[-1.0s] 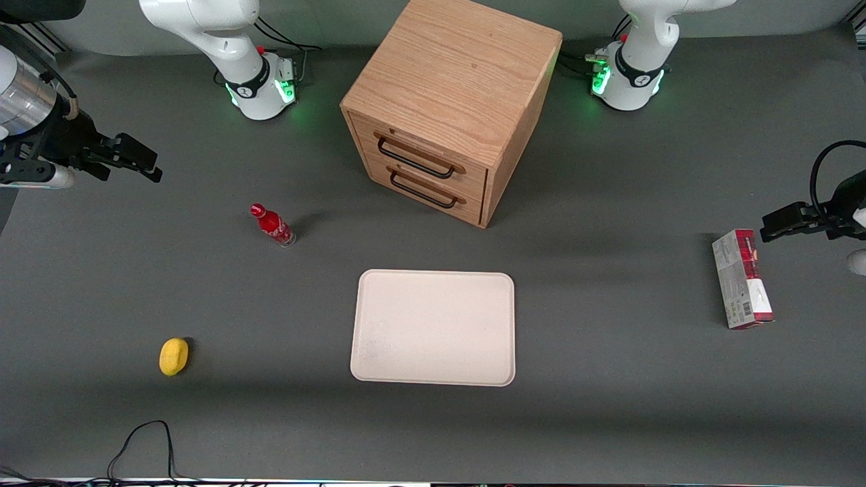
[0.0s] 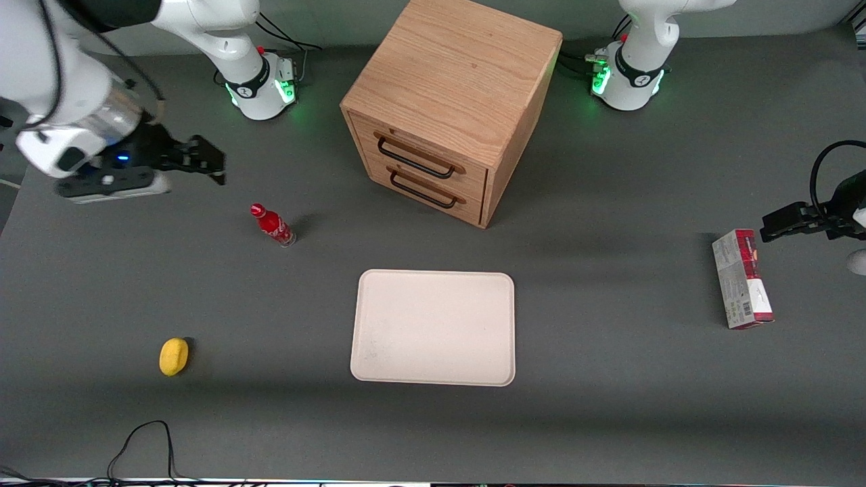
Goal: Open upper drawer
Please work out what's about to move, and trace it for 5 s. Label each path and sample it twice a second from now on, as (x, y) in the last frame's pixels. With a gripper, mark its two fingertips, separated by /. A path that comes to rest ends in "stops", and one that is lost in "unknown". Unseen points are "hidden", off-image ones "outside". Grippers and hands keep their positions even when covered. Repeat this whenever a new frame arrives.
wooden upper drawer with black handle: (440, 104) (440, 104) (440, 104) (440, 104) (440, 104) (440, 104) (434, 114) (424, 137) (406, 167) (394, 192) (388, 204)
gripper: (171, 188)/(222, 181) (280, 195)/(321, 162) (360, 186)/(378, 141) (390, 200)/(404, 158) (399, 198)/(412, 158) (401, 198)/(414, 158) (399, 213)/(414, 174) (389, 242)/(405, 203) (365, 276)/(384, 236) (339, 302)/(361, 263) (322, 317)/(346, 277)

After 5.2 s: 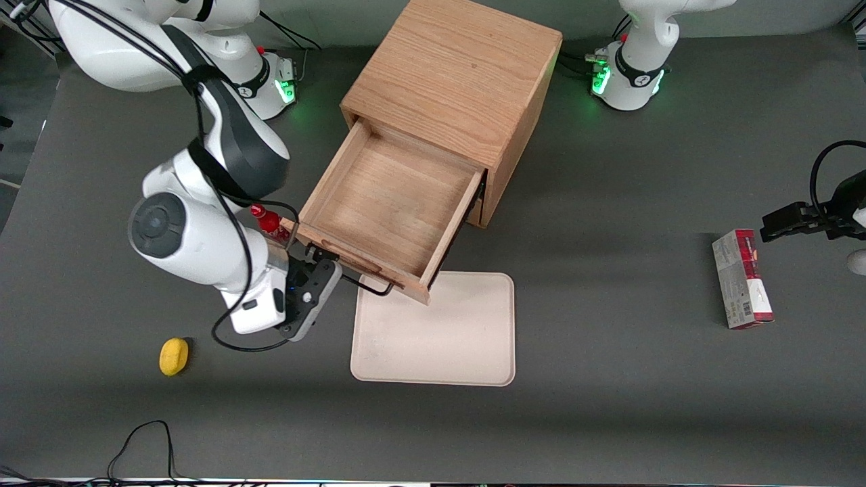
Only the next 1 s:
gripper: (312, 321)/(338, 279) (200, 264)/(248, 237) (131, 170)/(181, 165)

